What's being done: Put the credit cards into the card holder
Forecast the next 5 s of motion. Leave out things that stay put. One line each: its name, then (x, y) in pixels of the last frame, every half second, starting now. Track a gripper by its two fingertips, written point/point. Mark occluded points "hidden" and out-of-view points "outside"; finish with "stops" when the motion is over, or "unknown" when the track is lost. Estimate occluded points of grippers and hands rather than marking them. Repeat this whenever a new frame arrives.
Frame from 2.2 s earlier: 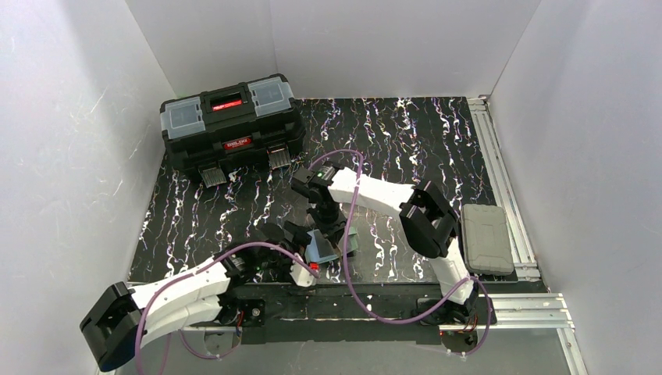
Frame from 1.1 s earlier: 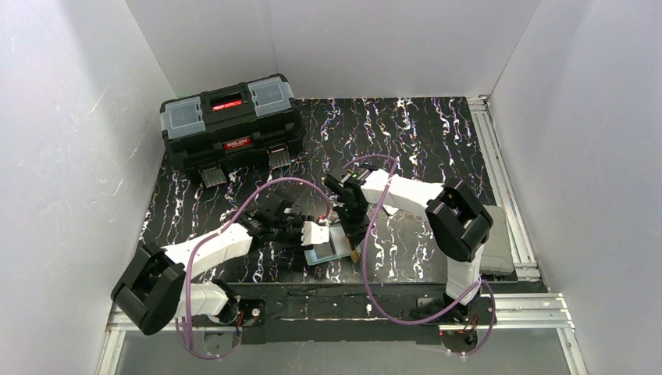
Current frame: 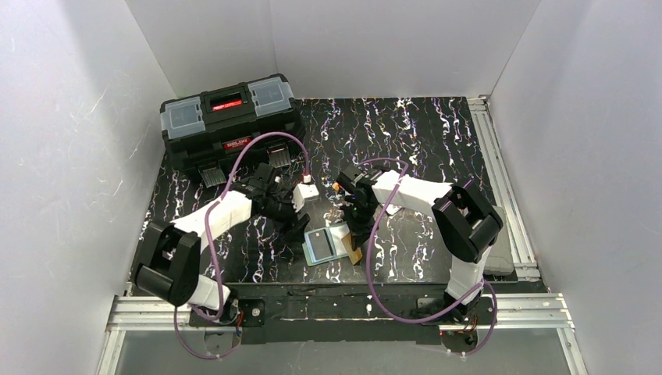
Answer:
orange credit card: (352, 249) (350, 252) (350, 252) (350, 252) (350, 252) (350, 252) (350, 251) (353, 245) (356, 238) (356, 234) (354, 232)
robot's left gripper: (301, 222)/(305, 240) (303, 230)/(310, 244) (297, 227)/(309, 239) (301, 238)/(317, 249) (308, 238)/(323, 245) (313, 237)/(326, 243) (313, 238)/(326, 245) (307, 237)/(321, 246) stops
robot's right gripper: (354, 248)/(354, 248) (353, 252)/(353, 252) (353, 253)/(353, 253) (353, 252)/(353, 252) (352, 253)/(352, 253) (353, 253)/(353, 253) (353, 253)/(353, 253) (352, 251)/(352, 251) (355, 229)/(355, 229) (349, 217)/(349, 217) (355, 230)/(355, 230)

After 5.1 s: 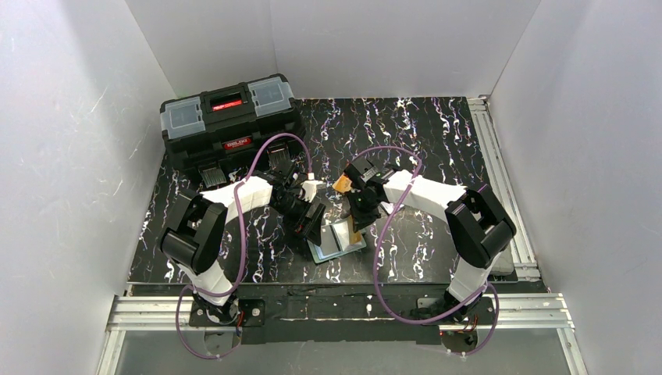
robot's left gripper: (307, 235)/(320, 245) (312, 234)/(324, 243) stops
robot's right gripper: (355, 230)/(355, 230) (353, 232)/(353, 232) (352, 232)/(352, 232) (352, 232)/(352, 232) (351, 232)/(351, 232) (358, 222)/(358, 222) (342, 224)/(342, 224) (321, 225)/(321, 225) (321, 226)/(321, 226) (320, 232)/(320, 232) (321, 237)/(321, 237)

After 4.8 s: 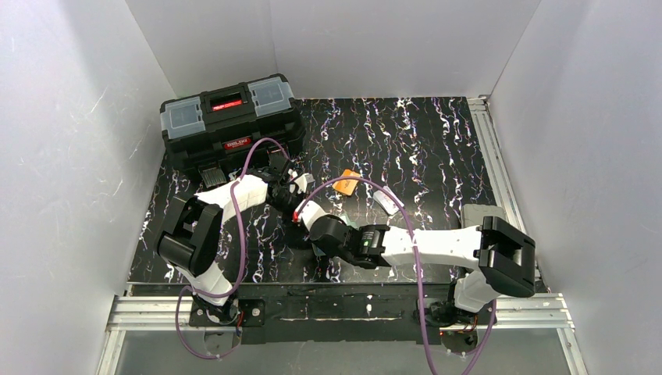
green card holder: (336, 235) (336, 236) (335, 237) (331, 241) stops
orange credit card: hidden hidden hidden hidden (333, 228) (334, 234) (335, 239) (335, 245) (335, 246) (334, 243) (332, 241)
robot's left gripper: (316, 235)/(316, 235) (316, 235)/(316, 235) (316, 235)/(316, 235) (314, 235)/(314, 235) (307, 242)/(307, 242) (300, 240)/(307, 244) (290, 221)/(300, 245) (303, 225)/(294, 253) (311, 229)/(302, 247) (313, 234)/(304, 248) (311, 241)/(304, 250)
robot's right gripper: (322, 236)/(322, 236) (330, 230)/(330, 230) (349, 226)/(349, 226) (336, 221)/(336, 221) (335, 232)/(335, 232) (334, 237)/(334, 237) (334, 241)/(334, 241) (336, 249)/(336, 249) (335, 246)/(335, 246) (332, 244)/(332, 244) (331, 241)/(331, 241)

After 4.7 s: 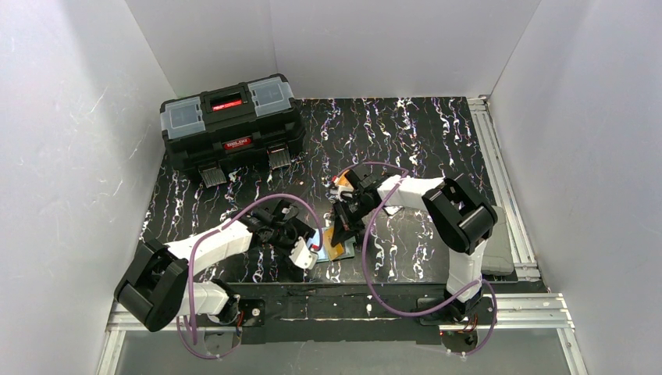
robot's left gripper: (313, 234)/(304, 248) (311, 241)/(304, 250) (310, 247)/(304, 253) stops
robot's right gripper: (332, 244)/(332, 244) (331, 241)/(331, 241) (330, 240)/(330, 240) (331, 243)/(331, 243) (332, 237)/(332, 237) (332, 236)/(332, 236) (332, 240)/(332, 240) (332, 243)/(332, 243) (331, 242)/(331, 242) (321, 244)/(326, 244) (318, 243)/(334, 240)

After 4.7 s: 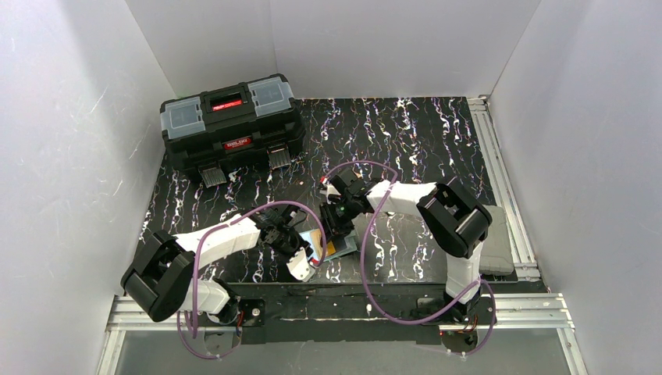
green card holder: (330, 243) (333, 243) (336, 243) (339, 244) stops
orange credit card: (326, 243) (330, 243) (335, 243) (339, 244) (342, 246) (343, 247) (340, 248) (335, 249) (331, 250) stops
robot's left gripper: (310, 251)/(307, 254) (312, 251)/(309, 253) (313, 250)/(312, 251) (314, 247)/(314, 247) (315, 245)/(314, 246) (315, 245)/(315, 246) (316, 246)/(316, 247) (317, 246)/(316, 247) (314, 244)/(314, 244) (325, 187)/(316, 217) (329, 150)/(334, 181)
robot's right gripper: (321, 244)/(326, 244) (319, 242)/(334, 240) (319, 243)/(336, 240) (324, 246)/(341, 242) (330, 248)/(349, 243) (332, 247)/(351, 242) (327, 248)/(345, 243) (322, 253)/(339, 248) (331, 241)/(348, 237) (373, 186)/(394, 193) (408, 182)/(416, 190)

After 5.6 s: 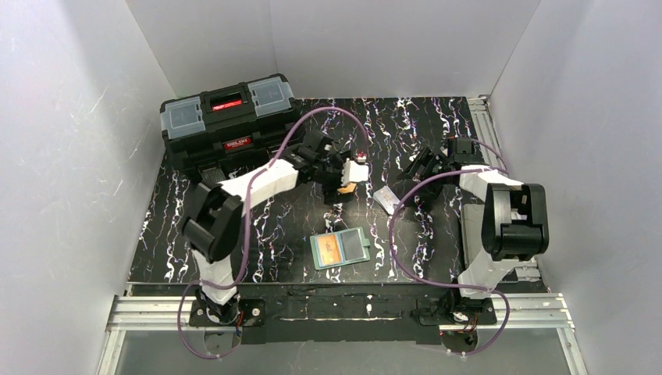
robot's left gripper: (355, 173)/(352, 199) (381, 171)/(377, 191) (383, 175)/(379, 194) (374, 187)/(369, 204) (375, 185)/(371, 201) (381, 179)/(378, 196) (381, 184)/(378, 201) (382, 186)/(378, 203) (382, 187)/(378, 204) (381, 185)/(378, 202) (383, 182)/(380, 199)
robot's right gripper: (399, 176)/(413, 191) (394, 176)/(405, 191) (387, 183)/(398, 197) (383, 194)/(395, 207) stops

